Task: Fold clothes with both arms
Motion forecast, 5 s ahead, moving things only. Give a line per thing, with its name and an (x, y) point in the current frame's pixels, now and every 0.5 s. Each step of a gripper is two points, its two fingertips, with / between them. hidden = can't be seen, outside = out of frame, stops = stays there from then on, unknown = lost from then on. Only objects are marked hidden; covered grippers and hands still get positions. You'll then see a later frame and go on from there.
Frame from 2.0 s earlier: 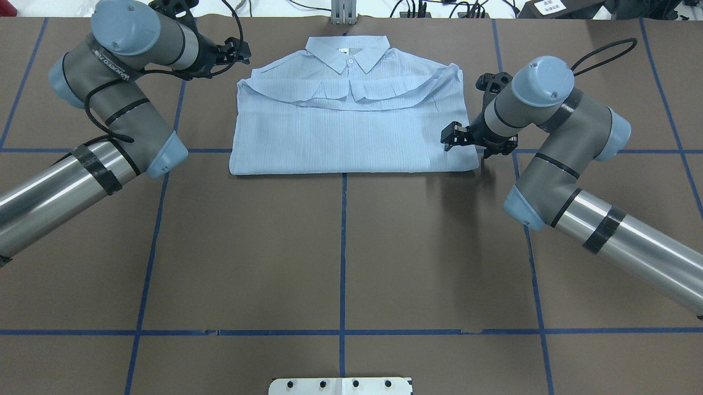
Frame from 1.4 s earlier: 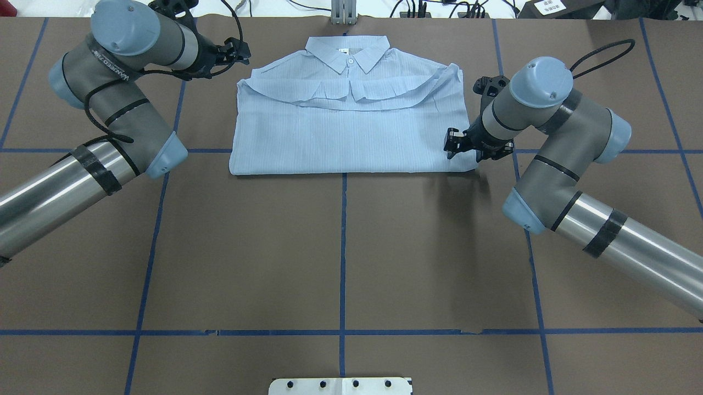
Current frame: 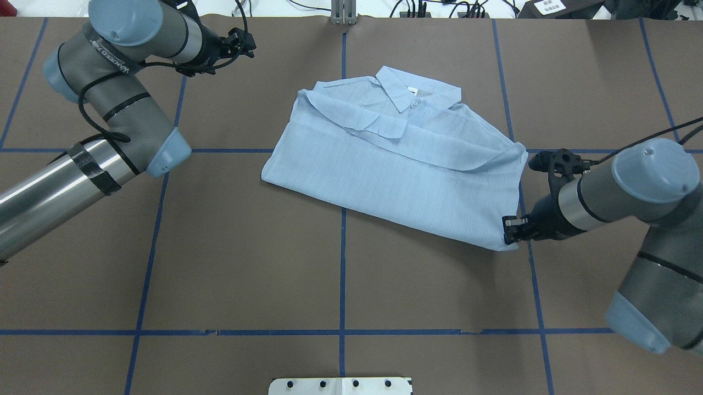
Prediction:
light blue collared shirt: (401, 158) (417, 207) (432, 255) (432, 255) (432, 255) (432, 255) (432, 255) (432, 255) (432, 255) (432, 255) (423, 248)
robot's left gripper: (215, 70)/(251, 55) (211, 79)/(246, 64) (216, 95)/(251, 81) (259, 147)/(295, 133) (289, 212)/(324, 197) (289, 217)/(320, 204) (288, 211)/(316, 199) (290, 210)/(315, 200) (294, 209)/(315, 200) (300, 208)/(315, 201) (307, 197)/(307, 197)
robot's right gripper: (505, 239)/(505, 239) (486, 349)/(486, 349) (468, 394)/(478, 392) (450, 352)/(490, 348) (442, 302)/(485, 302) (443, 290)/(485, 291) (443, 288)/(485, 290) (444, 287)/(486, 289) (446, 284)/(488, 287) (451, 278)/(493, 282) (455, 270)/(497, 275)

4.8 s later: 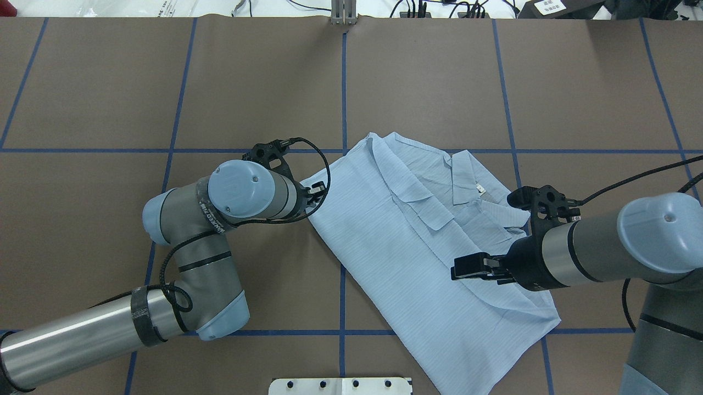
light blue collared shirt: (432, 255) (414, 240) (384, 219) (369, 195) (364, 187) stops
robot's left gripper: (305, 205)/(313, 202) (296, 176)/(297, 176) (288, 116)/(288, 116) (294, 82)/(294, 81) (287, 76)/(294, 73) (259, 79)/(292, 65) (219, 108)/(255, 93) (197, 128)/(234, 113) (195, 133)/(233, 119) (198, 136)/(235, 122) (203, 140)/(240, 126)
robot's right gripper: (453, 274)/(495, 278) (456, 265)/(498, 270) (463, 245)/(504, 251) (461, 232)/(503, 240) (457, 228)/(498, 236) (441, 224)/(481, 229) (403, 226)/(446, 222) (371, 249)/(413, 236) (364, 260)/(403, 244) (370, 264)/(407, 247) (376, 263)/(413, 245)

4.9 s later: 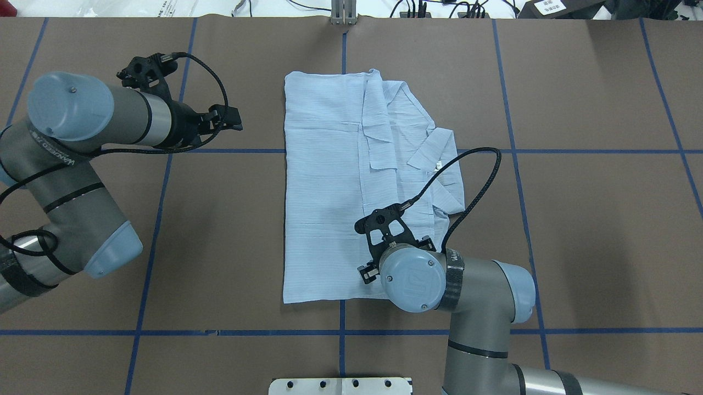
robot's left gripper: (202, 140)/(239, 126) (205, 144)/(242, 130) (211, 149)/(248, 135) (217, 151)/(255, 138) (218, 151)/(255, 138) (223, 151)/(260, 138) (256, 189)/(294, 175) (277, 252)/(317, 238) (277, 289)/(318, 276) (279, 293)/(314, 282) (282, 294)/(311, 285)
robot's right gripper: (375, 264)/(412, 246) (385, 256)/(422, 239) (421, 248)/(458, 231) (476, 257)/(515, 239) (429, 225)/(468, 207) (414, 189)/(454, 173) (419, 193)/(460, 179) (432, 205)/(476, 198) (437, 209)/(482, 204) stops

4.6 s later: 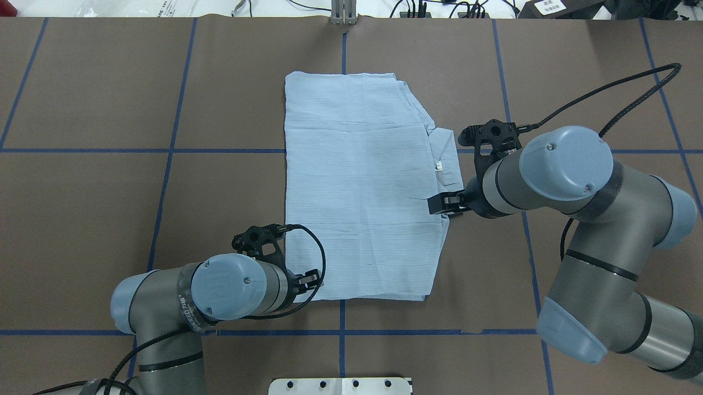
robot's left gripper: (280, 293)/(313, 283) (282, 294)/(311, 285) (285, 295)/(310, 288) (293, 295)/(306, 291) (303, 292)/(303, 292) (306, 289)/(306, 289) (306, 286)/(307, 286) stops
robot's right gripper: (438, 209)/(482, 204) (437, 209)/(482, 204) (437, 209)/(481, 203) (438, 208)/(482, 203) (436, 210)/(481, 205) (408, 247)/(452, 255) (398, 271)/(437, 292) (397, 277)/(433, 301) (398, 280)/(435, 304) (400, 282)/(436, 306) (401, 287)/(430, 305)

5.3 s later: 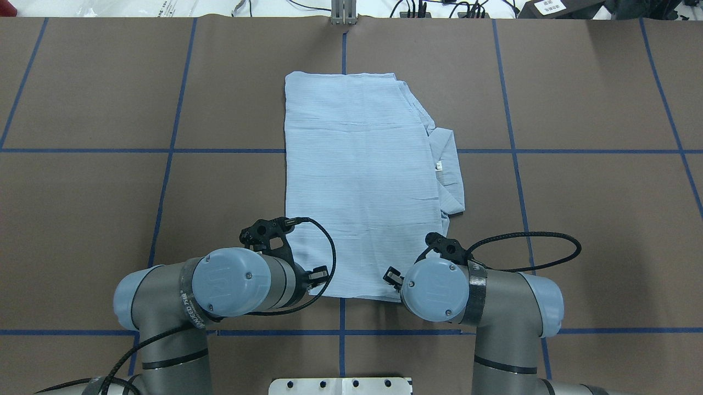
light blue collared shirt: (364, 187) (364, 187) (364, 188) (365, 189) (365, 190) (366, 204) (367, 218) (367, 217) (367, 205) (367, 194) (368, 185)
robot's left gripper: (309, 283)/(309, 283) (309, 283)/(309, 283) (308, 283)/(309, 283) (308, 283)/(309, 283) (313, 280)/(314, 280) (315, 289)/(315, 289) (309, 308)/(310, 308) (303, 310)/(304, 310) (302, 256)/(303, 256) (315, 198)/(315, 198) (309, 161)/(309, 161)
robot's right gripper: (402, 288)/(430, 305) (401, 288)/(429, 306) (413, 294)/(416, 296) (412, 290)/(412, 291) (408, 287)/(409, 287) (404, 296)/(404, 296) (397, 327)/(398, 327) (402, 319)/(403, 319) (413, 272)/(414, 272) (409, 215)/(409, 215) (404, 166)/(404, 167)

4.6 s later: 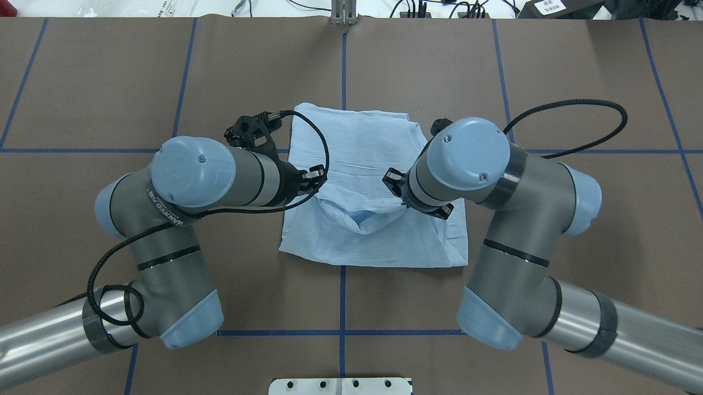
light blue collared shirt: (367, 191) (368, 184) (369, 177) (369, 173) stops
robot's left gripper: (314, 188)/(314, 188) (310, 155)/(311, 155) (319, 134)/(319, 134) (311, 122)/(311, 122) (310, 120)/(310, 120) (306, 121)/(306, 121) (304, 121)/(304, 121) (300, 121)/(305, 119) (275, 115)/(309, 97) (218, 97)/(252, 81) (100, 78)/(140, 72)
robot's right gripper: (406, 203)/(407, 203) (405, 158)/(406, 158) (407, 138)/(407, 138) (402, 128)/(403, 129) (399, 126)/(400, 126) (395, 124)/(396, 124) (396, 119)/(397, 119) (391, 115)/(401, 120) (377, 106)/(411, 122) (363, 115)/(402, 127) (429, 88)/(473, 89)

